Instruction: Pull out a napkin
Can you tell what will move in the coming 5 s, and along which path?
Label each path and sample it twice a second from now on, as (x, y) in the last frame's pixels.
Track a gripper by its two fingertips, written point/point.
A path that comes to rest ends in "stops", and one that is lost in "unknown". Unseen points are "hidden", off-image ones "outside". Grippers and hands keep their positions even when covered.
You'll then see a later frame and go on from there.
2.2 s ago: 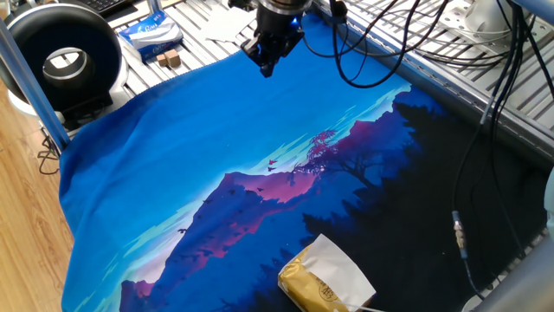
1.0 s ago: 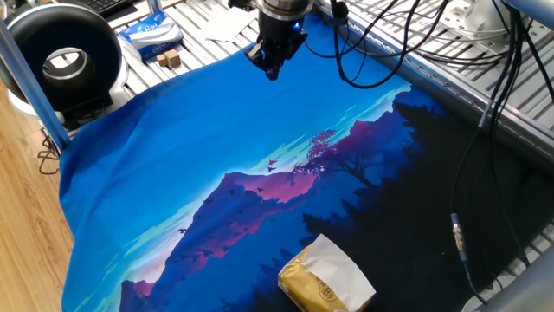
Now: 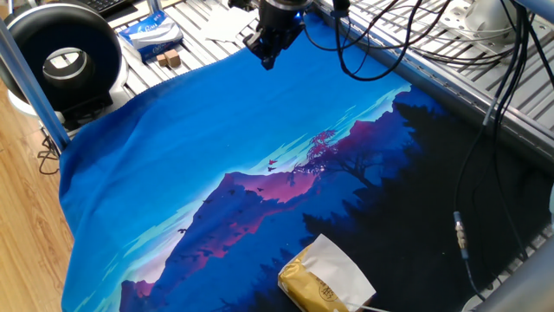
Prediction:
gripper: (265, 68)/(265, 68) (261, 69)/(261, 68) (259, 67)/(259, 66) (256, 95)/(256, 95) (258, 150)/(258, 150) (253, 164)/(253, 163) (258, 165)/(258, 165) (285, 180)/(286, 180) (309, 209)/(311, 207) (328, 218)/(329, 216) (329, 213)/(332, 210)

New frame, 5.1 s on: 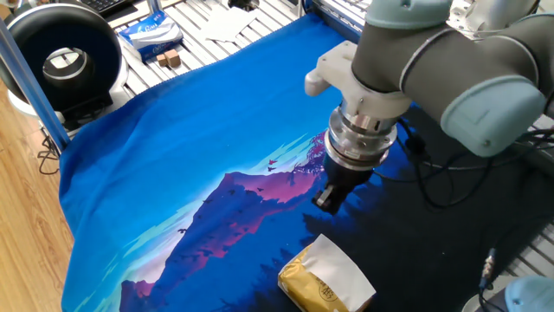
white paper napkin: (338, 271) (338, 271) (338, 271) (338, 271) (337, 271) (335, 270) (335, 267) (338, 260) (342, 252) stops
gold napkin pack: (323, 285) (323, 285) (323, 285) (323, 285) (323, 285) (323, 285) (323, 285) (324, 283) (327, 277) (328, 273) (329, 272)
gripper: (328, 213)/(332, 209) (328, 240)/(346, 222) (337, 268)/(353, 252) (340, 273)/(350, 264) (340, 270)/(342, 268) (338, 265)/(338, 265) (337, 254)/(337, 254) (340, 243)/(340, 243) (344, 234)/(345, 233) (349, 232)/(350, 231) (350, 238)/(351, 238)

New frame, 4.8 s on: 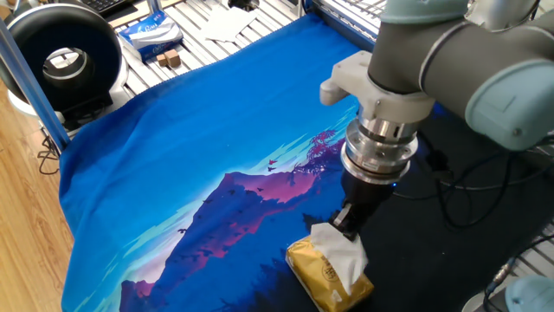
white paper napkin: (341, 252) (341, 250) (342, 248) (342, 246) (338, 243) (337, 243) (342, 243) (352, 250) (382, 276) (385, 294) (355, 246)
gripper: (350, 235)/(350, 235) (353, 240)/(353, 239) (356, 239)/(357, 239) (356, 236)/(356, 236) (352, 231)/(352, 230) (348, 226)/(348, 226) (354, 228)/(354, 227) (368, 237)/(369, 237) (406, 266)/(406, 265) (408, 295)/(408, 295) (354, 245)/(355, 245)

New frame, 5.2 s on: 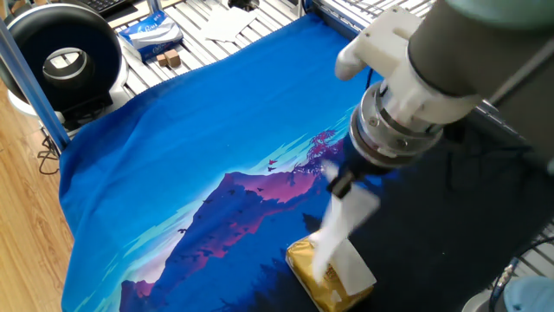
white paper napkin: (344, 215) (335, 198) (328, 198) (324, 201) (323, 207) (321, 213) stops
gripper: (340, 190)/(340, 190) (345, 144)/(345, 144) (342, 154)/(348, 142) (340, 159)/(349, 138) (345, 178)/(345, 178) (343, 191)/(343, 191) (341, 195)/(341, 195) (341, 194)/(341, 193) (328, 186)/(328, 186) (325, 177)/(326, 177) (325, 169)/(325, 169)

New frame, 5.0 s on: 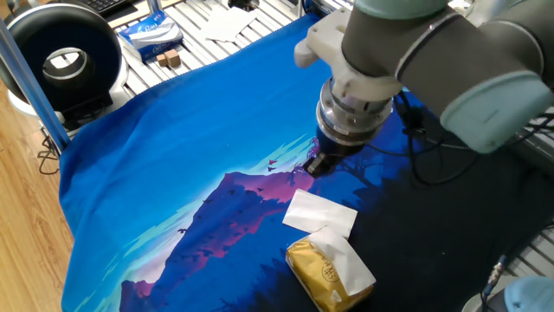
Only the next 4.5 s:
gripper: (325, 173)/(326, 172) (322, 150)/(323, 149) (314, 146)/(314, 145) (309, 144)/(309, 144) (315, 137)/(315, 137) (319, 121)/(319, 121) (324, 125)/(325, 125) stops

